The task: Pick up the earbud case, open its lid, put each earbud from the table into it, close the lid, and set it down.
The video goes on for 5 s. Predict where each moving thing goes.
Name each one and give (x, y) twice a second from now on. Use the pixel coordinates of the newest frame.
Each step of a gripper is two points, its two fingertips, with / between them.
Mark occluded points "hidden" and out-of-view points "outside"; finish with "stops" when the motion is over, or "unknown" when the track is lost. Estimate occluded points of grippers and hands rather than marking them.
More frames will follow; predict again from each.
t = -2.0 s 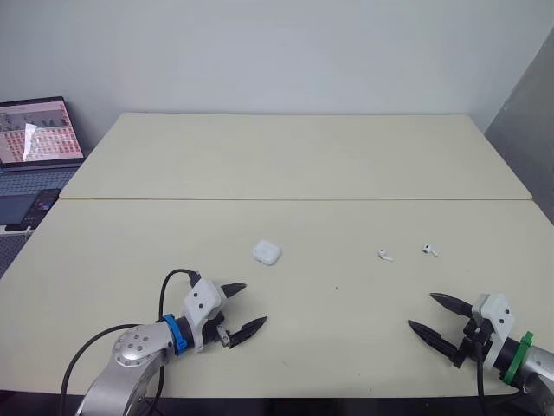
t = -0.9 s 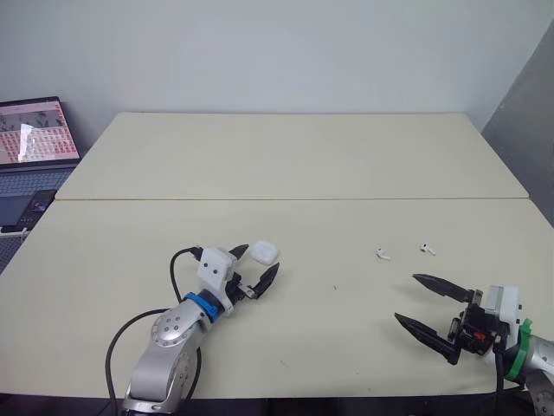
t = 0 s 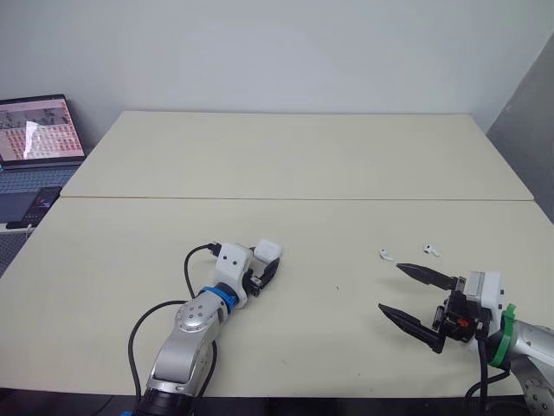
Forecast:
white earbud case: (267, 251) (311, 227) (320, 228) (329, 229) (338, 230) (334, 252) (329, 274) (327, 288) stops
left gripper: (257, 246)/(280, 257) (300, 220)/(323, 237) (308, 223)/(333, 245) (317, 225)/(344, 252) (325, 228)/(354, 260) (323, 249)/(341, 275) (321, 269)/(329, 291) (321, 283)/(321, 300) (321, 284)/(322, 301) (322, 283)/(324, 301) (325, 281)/(326, 302)
right gripper: (396, 265)/(378, 304) (388, 244)/(365, 264) (374, 239)/(356, 253) (360, 233)/(346, 242) (345, 227)/(337, 231) (342, 246)/(333, 255) (339, 266)/(329, 279) (338, 278)/(327, 295) stops

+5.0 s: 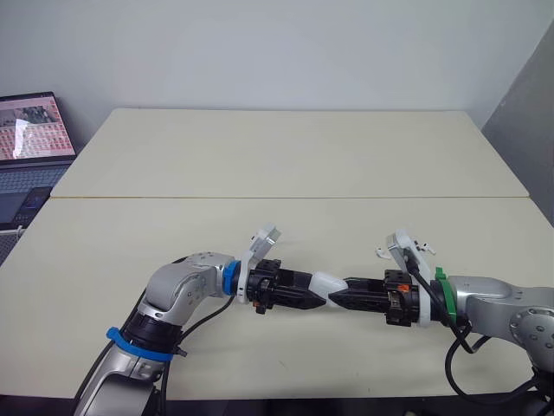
white earbud case: (329, 289) (328, 294) (330, 292) (329, 291) (329, 290) (331, 276) (331, 272) (330, 271) (319, 249) (309, 239) (308, 240)
left gripper: (325, 281)/(326, 302) (323, 284)/(325, 302) (325, 284)/(327, 301) (325, 283)/(327, 299) (325, 283)/(327, 298) (328, 269)/(331, 283) (328, 265)/(330, 278) (326, 269)/(328, 282) (315, 250)/(319, 262) (305, 240)/(312, 252) (303, 241)/(311, 252)
right gripper: (339, 280)/(328, 296) (339, 283)/(326, 301) (338, 275)/(327, 305) (342, 257)/(328, 287) (349, 244)/(334, 271) (356, 242)/(340, 275) (352, 241)/(336, 277) (360, 221)/(340, 253) (384, 227)/(360, 250) (384, 236)/(366, 259) (390, 254)/(379, 277)

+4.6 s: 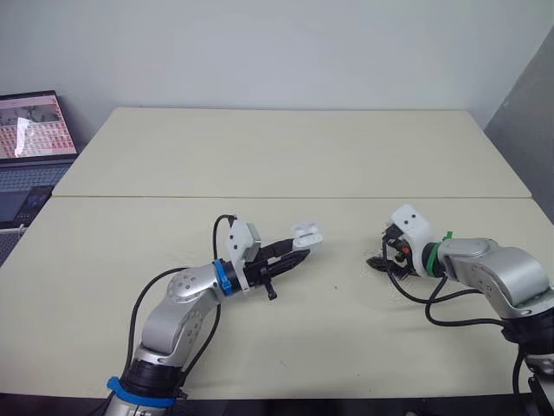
white earbud case: (307, 238) (308, 240) (308, 242) (308, 244) (312, 244) (310, 244) (311, 245) (312, 246) (317, 243) (338, 226) (349, 210)
white earbud: hidden hidden hidden (419, 308) hidden hidden hidden hidden hidden (366, 219) (355, 196)
left gripper: (303, 239)/(311, 250) (303, 241)/(311, 252) (304, 243)/(311, 255) (304, 245)/(311, 257) (307, 245)/(314, 257) (306, 246)/(314, 257) (307, 247)/(315, 258) (308, 247)/(315, 259) (312, 244)/(320, 255) (332, 227)/(343, 237) (347, 211)/(357, 220)
right gripper: (383, 237)/(366, 261) (392, 258)/(382, 281) (402, 278)/(398, 302) (412, 298)/(415, 322) (417, 301)/(418, 321) (417, 301)/(424, 318) (418, 302)/(423, 315) (418, 303)/(422, 312) (409, 288)/(411, 296) (364, 213)/(358, 223) (355, 191)/(347, 195)

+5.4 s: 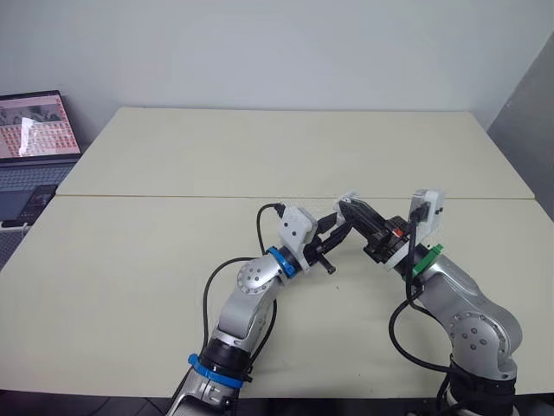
white earbud case: (348, 210) (346, 212) (348, 212) (324, 228) (318, 241) (316, 245) stops
white earbud: (346, 203) (345, 207) hidden (313, 235) (313, 245) (312, 248) stops
white earbud: hidden hidden hidden (430, 250) (429, 249) (426, 278) (425, 311) (433, 324) stops
left gripper: (345, 211)/(354, 221) (343, 214)/(352, 224) (342, 215)/(352, 225) (318, 230)/(329, 239) (313, 244)/(323, 252) (312, 247)/(321, 256) stops
right gripper: (347, 199)/(338, 203) (346, 204)/(338, 207) (358, 199)/(334, 206) (418, 210)/(391, 223) (436, 235)/(413, 245) (427, 272)/(415, 281) (418, 306)/(417, 316) (422, 316)/(426, 334) (422, 307)/(433, 351) (431, 308)/(437, 339) (429, 312)/(435, 341)

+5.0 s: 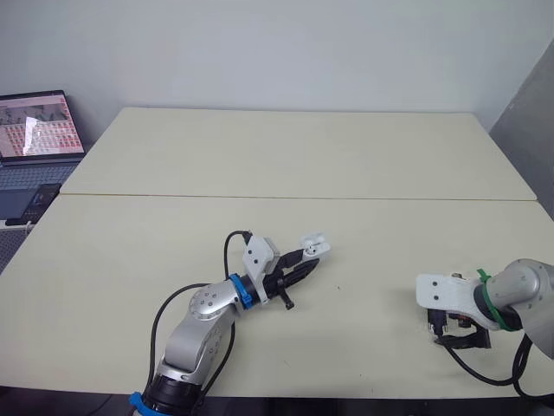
white earbud case: (315, 247) (315, 247) (318, 246) (325, 236) (329, 232) (329, 239) (330, 245) (338, 261) (344, 274) stops
white earbud: (311, 250) (311, 250) (313, 250) (320, 239) (325, 235) (325, 241) (325, 247) (332, 263) hidden hidden hidden
white earbud: (435, 328) hidden (385, 259) (359, 226) (342, 212) (341, 227) (339, 242) (347, 263) hidden hidden hidden
left gripper: (311, 249)/(319, 258) (311, 249)/(319, 259) (313, 248)/(322, 257) (320, 237)/(330, 247) (324, 233)/(334, 243) (325, 239)/(334, 250) (325, 245)/(333, 258) (333, 261)/(339, 275) (338, 270)/(344, 285) (337, 271)/(346, 286) (335, 271)/(348, 287)
right gripper: (429, 312)/(435, 341) (430, 322)/(433, 331) (379, 253)/(378, 264) (356, 219)/(352, 228) (348, 201)/(340, 209) (360, 205)/(351, 214) (372, 210)/(362, 220) (365, 233)/(359, 239) (355, 255)/(351, 259) (361, 262)/(358, 265) (374, 264)/(371, 267)

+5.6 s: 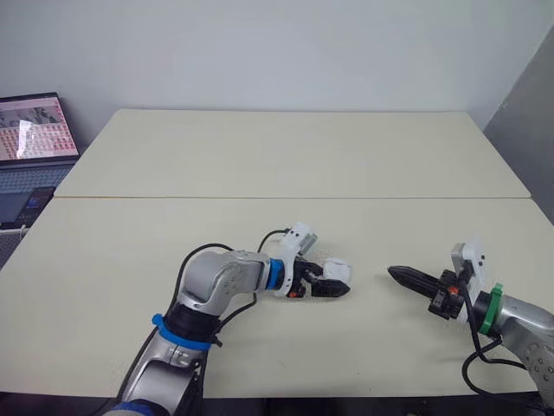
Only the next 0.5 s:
left gripper: (333, 272)/(351, 289) (287, 266)/(306, 297)
right gripper: (390, 267)/(388, 270) (406, 276)/(391, 297)

